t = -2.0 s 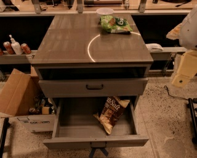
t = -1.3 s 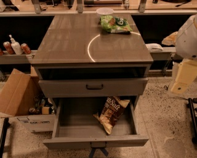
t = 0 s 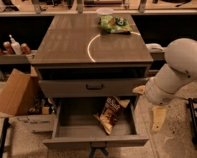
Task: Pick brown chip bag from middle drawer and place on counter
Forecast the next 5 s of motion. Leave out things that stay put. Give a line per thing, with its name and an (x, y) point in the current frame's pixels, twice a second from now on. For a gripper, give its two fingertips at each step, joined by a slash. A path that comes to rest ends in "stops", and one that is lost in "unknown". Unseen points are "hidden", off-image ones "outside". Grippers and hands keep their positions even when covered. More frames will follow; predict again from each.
brown chip bag: (112, 113) (112, 113) (112, 113) (112, 113) (112, 113) (112, 113) (112, 113) (112, 113) (112, 113) (110, 113) (108, 113)
robot gripper: (133, 91)/(154, 131) (131, 94)/(147, 132) (129, 97)/(141, 133) (129, 100)/(137, 134) (130, 104)/(135, 135) (130, 105)/(133, 135) (130, 103)/(131, 131) (130, 102)/(127, 128) (129, 101)/(125, 125) (126, 100)/(120, 121) (122, 99)/(115, 117)

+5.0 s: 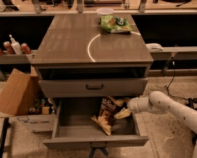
brown chip bag: (108, 113) (104, 114) (102, 115) (107, 113) (112, 111) (118, 115) (115, 112) (113, 103) (111, 94) (108, 81) (102, 62)
robot gripper: (122, 99)/(115, 117) (116, 103)/(112, 112) (110, 106)/(111, 109) (112, 106)/(113, 108) (113, 107)/(114, 108) (117, 105)/(118, 107) (116, 102)/(117, 104) (115, 92)/(116, 93) (113, 81)/(115, 83) (111, 67)/(113, 69) (107, 45)/(109, 47)

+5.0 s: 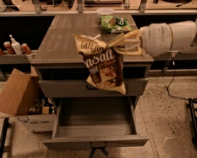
brown chip bag: (102, 62) (99, 40) (100, 26) (102, 19) (103, 17) (101, 18) (102, 23) stops
robot gripper: (107, 45)/(109, 47) (105, 17)/(106, 21) (107, 4)/(108, 6) (109, 0)/(110, 0) (109, 0)/(110, 1) (107, 2)/(108, 5) (107, 6)/(107, 10) (107, 6)/(106, 10) (105, 6)/(105, 10) (106, 5)/(102, 12) (109, 0)/(97, 17)

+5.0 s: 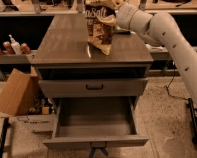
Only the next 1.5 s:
brown chip bag: (100, 23) (105, 24) (110, 27) (110, 27)
robot gripper: (109, 0)/(97, 17) (118, 0)/(97, 28) (119, 0)/(99, 28) (128, 0)/(106, 24)

